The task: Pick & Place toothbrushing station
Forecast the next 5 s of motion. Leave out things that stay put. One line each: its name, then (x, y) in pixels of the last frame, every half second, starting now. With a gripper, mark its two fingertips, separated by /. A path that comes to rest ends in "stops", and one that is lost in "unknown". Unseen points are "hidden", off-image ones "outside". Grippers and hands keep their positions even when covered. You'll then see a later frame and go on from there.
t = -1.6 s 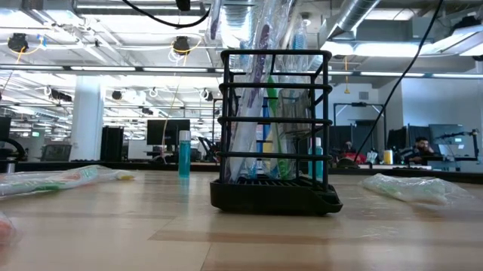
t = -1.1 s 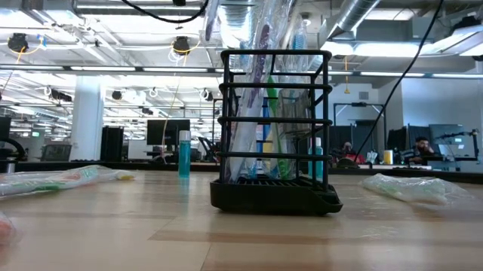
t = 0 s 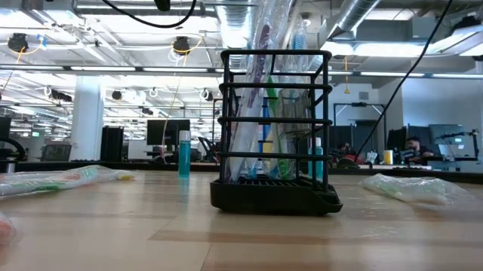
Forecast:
purple toothbrush in clear wrapper: hidden hidden hidden hidden hidden (322, 21) (319, 18) (311, 20) (301, 24) (300, 25) (293, 29)

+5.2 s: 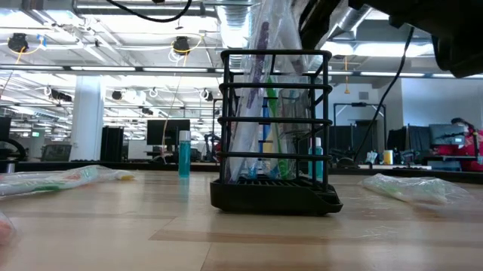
purple toothbrush in clear wrapper: (288, 32) (291, 49) (299, 70) (302, 96) (295, 102) stops
robot's right gripper: outside outside (296, 2)/(296, 2) (310, 33)/(310, 33) (328, 45)/(328, 45) (365, 94)/(365, 94) (398, 103)/(398, 103) (391, 111)/(391, 111) (399, 162)/(399, 162) (403, 159)/(383, 155) (411, 166)/(375, 157)

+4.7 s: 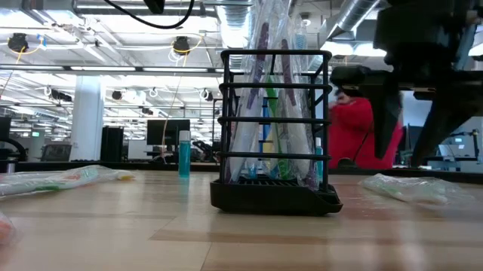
green toothbrush in clear wrapper: (414, 189) (415, 191) (416, 194) (416, 189) (415, 182) (406, 154) (381, 95) (354, 46) (331, 25) (318, 13) hidden
robot's right gripper: (408, 164)/(379, 157) (408, 166)/(372, 157) (408, 198)/(371, 186) (412, 199)/(389, 193) (413, 199)/(410, 198) (406, 158)/(405, 158) (383, 106)/(383, 106) (350, 39)/(350, 39) outside outside outside

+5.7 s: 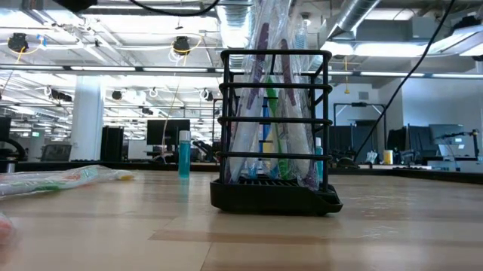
green toothbrush in clear wrapper: hidden hidden hidden hidden hidden hidden hidden (241, 10) (241, 19) (239, 30) (239, 41)
robot's left gripper: outside outside outside outside outside outside outside outside outside outside (249, 13)/(249, 11)

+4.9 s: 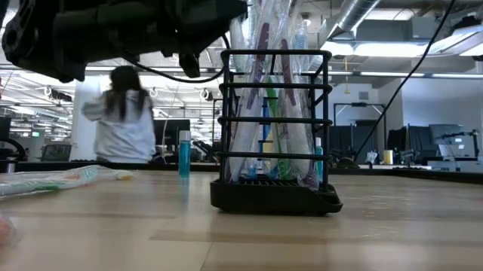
green toothbrush in clear wrapper: (239, 39) (241, 51) (244, 62) (246, 75) (247, 85) (246, 84) (248, 88) (249, 95) (251, 101) stops
robot's left gripper: (246, 9)/(246, 8) (253, 20)/(253, 18) (255, 44)/(255, 42) (256, 54)/(256, 53) (256, 77)/(256, 75) (256, 78)/(257, 74) (256, 65)/(256, 60) (251, 56)/(252, 50) (256, 36)/(257, 28) (270, 19)/(272, 11) (277, 16)/(279, 6)

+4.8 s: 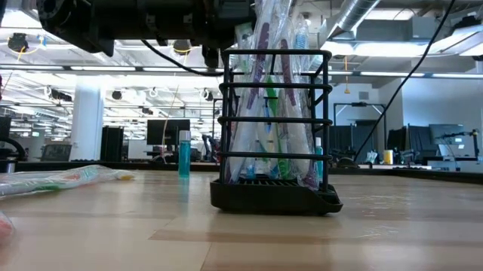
orange toothbrush in clear wrapper: (88, 175) (88, 175) (88, 175) (88, 175) (88, 175) (88, 175) (88, 175) (90, 175) (93, 175) (99, 165) (122, 113)
robot's left gripper: (274, 18)/(275, 10) (276, 12)/outside (250, 12)/outside (198, 45)/(198, 33) (140, 96)/(141, 88) (100, 143)/(106, 139) (96, 161)/(104, 158) (95, 180)/(103, 178) (99, 182)/(101, 181) (107, 175)/(107, 175) (145, 128)/(145, 127)

